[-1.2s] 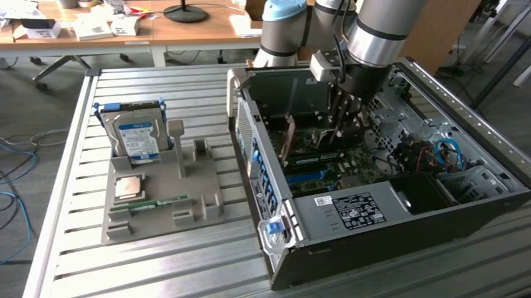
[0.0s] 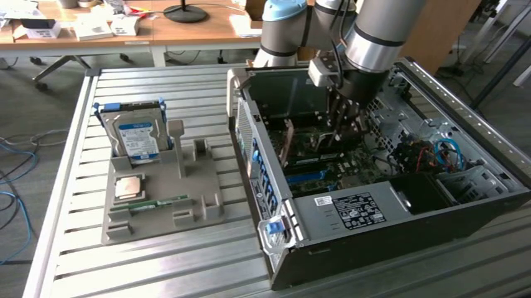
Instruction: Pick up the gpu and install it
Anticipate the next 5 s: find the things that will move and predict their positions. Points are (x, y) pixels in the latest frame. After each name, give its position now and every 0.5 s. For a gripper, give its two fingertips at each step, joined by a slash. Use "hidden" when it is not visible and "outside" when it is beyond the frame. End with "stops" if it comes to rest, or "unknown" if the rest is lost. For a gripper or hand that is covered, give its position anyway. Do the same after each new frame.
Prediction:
graphics card with metal bracket: (322, 145) (323, 147) (325, 150) (326, 152) (327, 154) (325, 154) (323, 155) stops
gripper: (332, 137)/(336, 143) (334, 139)/(337, 145) (335, 141)/(338, 148) (336, 144)/(340, 150) (337, 145)/(341, 152) (335, 146)/(338, 152) (333, 146)/(337, 153) stops

